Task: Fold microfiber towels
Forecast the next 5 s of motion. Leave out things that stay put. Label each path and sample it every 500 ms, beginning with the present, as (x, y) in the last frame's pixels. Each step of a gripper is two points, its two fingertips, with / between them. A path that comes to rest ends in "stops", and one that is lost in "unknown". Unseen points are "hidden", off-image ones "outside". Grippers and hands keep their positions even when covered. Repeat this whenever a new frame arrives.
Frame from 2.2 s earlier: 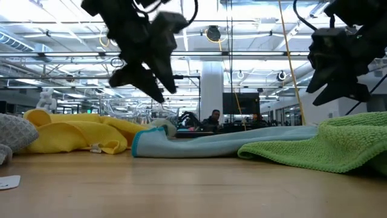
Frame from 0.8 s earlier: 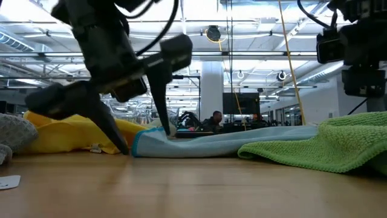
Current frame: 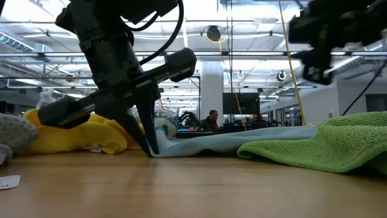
light blue microfiber towel: (229, 141) (229, 141) (229, 141) (229, 141) (229, 141) (232, 128) (251, 79) (250, 36) (262, 76) (243, 111) (243, 112)
robot's left gripper: (151, 163)/(152, 162) (153, 157)/(154, 157) (153, 156)/(155, 156) (154, 156)/(154, 156) (153, 156)/(153, 156) (159, 126)/(159, 126) outside outside outside (192, 71)/(192, 71) (190, 71)/(190, 71)
robot's right gripper: (287, 40)/(286, 64) (202, 93)/(203, 114) (162, 114)/(161, 127) (160, 140)/(159, 149) (159, 147)/(159, 149) (176, 117)/(176, 117) (218, 17)/(218, 17) outside outside (243, 64)/(243, 64) (241, 64)/(241, 64)

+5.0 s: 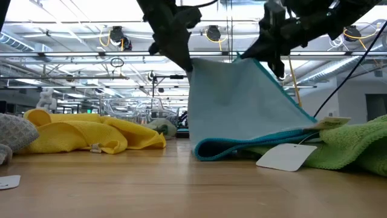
light blue microfiber towel: (243, 112) (231, 113) (235, 115) (239, 119) (242, 121) (242, 122) (242, 124) (240, 131) (239, 135) stops
robot's left gripper: (190, 71)/(190, 71) (191, 71)/(191, 70) (187, 78)/(187, 78) (189, 92)/(189, 92) (188, 98)/(188, 98) (183, 102)/(183, 102) (182, 109)/(183, 109) (178, 110)/(185, 103) (195, 76)/(203, 58) (204, 121)/(212, 115) (191, 113)/(195, 110)
robot's right gripper: (241, 64)/(241, 64) (240, 69)/(240, 69) (259, 71)/(259, 71) (277, 98)/(277, 98) (277, 105)/(277, 105) (276, 103)/(276, 103) (280, 111)/(280, 111) (298, 103)/(296, 115) (312, 66)/(311, 89) (303, 68)/(304, 90) (298, 69)/(300, 90)

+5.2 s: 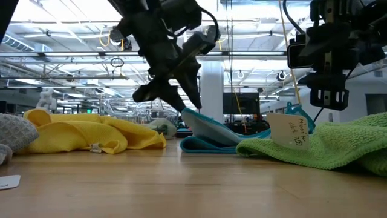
light blue microfiber towel: (239, 135) (239, 135) (239, 135) (239, 135) (239, 135) (239, 135) (239, 135) (240, 136) (243, 136) (254, 137) (258, 139)
green microfiber towel: (331, 146) (331, 146) (331, 146) (331, 146) (331, 146) (331, 146) (331, 146) (331, 146) (333, 146) (338, 146) (342, 147)
robot's left gripper: (187, 116)/(198, 108) (182, 121)/(200, 109) (184, 121)/(201, 110) (198, 91)/(213, 77) (187, 123)/(207, 112) (187, 132)/(211, 120) (187, 141)/(202, 134) (195, 144)/(202, 141) (203, 128)/(204, 128) (192, 122)/(197, 119) (192, 110)/(206, 101)
robot's right gripper: (297, 67)/(299, 88) (295, 73)/(299, 93) (278, 76)/(281, 93) (279, 77)/(282, 94) (278, 83)/(281, 99) (261, 78)/(265, 94) (226, 111)/(229, 120) (234, 141)/(235, 142) (255, 169)/(255, 169) (283, 177)/(283, 177) (296, 182)/(296, 182)

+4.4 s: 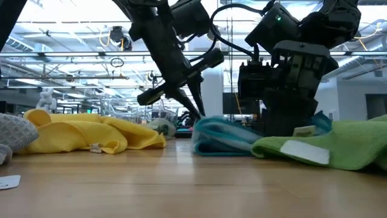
light blue microfiber towel: (253, 137) (258, 139) (260, 140) (260, 140) (261, 140) (260, 138) (254, 139) (251, 142) (249, 142) stops
robot's left gripper: (199, 118)/(202, 116) (193, 110)/(206, 102) (178, 116)/(195, 107) (196, 139)/(212, 128) (201, 140)/(201, 139) (198, 134)/(199, 133) (197, 134)/(198, 133) (197, 134)/(198, 133) (198, 134)/(203, 130) (180, 104)/(188, 96) (175, 74)/(181, 57)
robot's right gripper: (281, 176)/(281, 176) (292, 181)/(292, 181) (297, 183)/(297, 183) (292, 182)/(292, 182) (292, 182)/(292, 182) (284, 164)/(284, 164) (246, 113)/(246, 113) (261, 158)/(261, 158) (265, 155)/(265, 156) (270, 110)/(270, 113) (305, 87)/(304, 94)

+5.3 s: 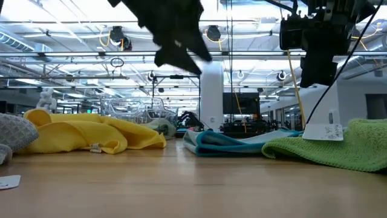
light blue microfiber towel: (248, 143) (248, 143) (248, 143) (247, 143) (247, 142) (246, 141) (243, 132) (237, 121) (230, 122) (228, 124) (231, 127)
robot's left gripper: (200, 77)/(209, 66) (194, 123)/(200, 120) (189, 140)/(192, 138) (184, 147)/(184, 146) (185, 147)/(185, 147) (189, 146)/(189, 146) (196, 116)/(196, 116) (199, 86)/(199, 86) (185, 95)/(185, 94) (186, 95)/(186, 95) (188, 109)/(188, 109)
robot's right gripper: (302, 85)/(302, 92) (299, 85)/(299, 92) (274, 96)/(275, 104) (259, 118)/(261, 125) (264, 140)/(263, 145) (273, 154)/(273, 155) (268, 124)/(268, 124) (263, 97)/(263, 97) (258, 96)/(258, 96) (271, 120)/(271, 120) (276, 119)/(276, 120)

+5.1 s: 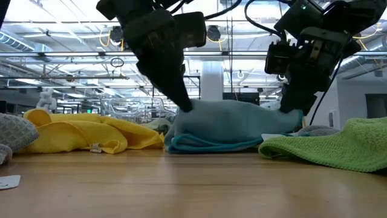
light blue microfiber towel: (232, 128) (235, 141) (235, 141) (237, 138) (239, 135) (242, 127) (245, 117) (247, 103) (240, 71) (233, 40) (227, 15)
robot's left gripper: (188, 110)/(187, 109) (196, 91)/(200, 80) (196, 133)/(207, 125) (190, 153)/(193, 151) (202, 131)/(202, 131) (205, 111)/(205, 111) (204, 112)/(204, 111) (199, 60)/(204, 51) (195, 36)/(204, 22) outside outside
robot's right gripper: (281, 119)/(280, 122) (289, 106)/(288, 118) (290, 96)/(289, 108) (284, 98)/(283, 109) (257, 91)/(258, 102) (246, 115)/(244, 133) (248, 131)/(247, 136) (249, 76)/(248, 77) (245, 29)/(245, 30) (246, 8)/(246, 9) outside

